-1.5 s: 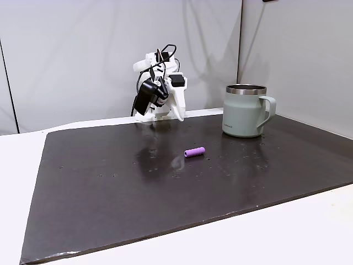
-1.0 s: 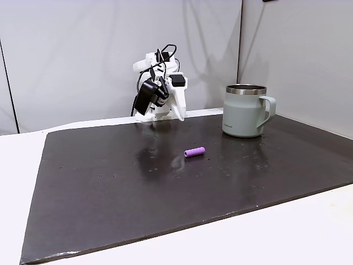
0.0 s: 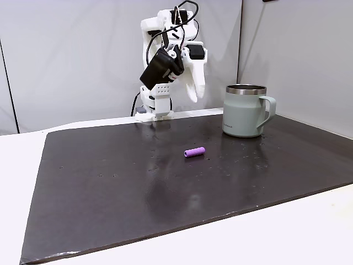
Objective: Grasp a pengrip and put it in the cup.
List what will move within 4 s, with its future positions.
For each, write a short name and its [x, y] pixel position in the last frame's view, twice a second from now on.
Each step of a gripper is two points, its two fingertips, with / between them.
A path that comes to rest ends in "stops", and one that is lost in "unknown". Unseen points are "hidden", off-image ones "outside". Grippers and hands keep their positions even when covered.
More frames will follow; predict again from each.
purple pen grip: [195, 152] [195, 152] [195, 152] [194, 152] [194, 145] [197, 115] hidden hidden hidden
white robot gripper: [195, 102]/[201, 98] [187, 126]/[196, 125] [185, 143]/[194, 145] [184, 151]/[193, 155] [187, 146]/[193, 149] [192, 115]/[196, 117] [207, 99]/[217, 98] [226, 87]/[242, 82] [245, 74]/[267, 67]

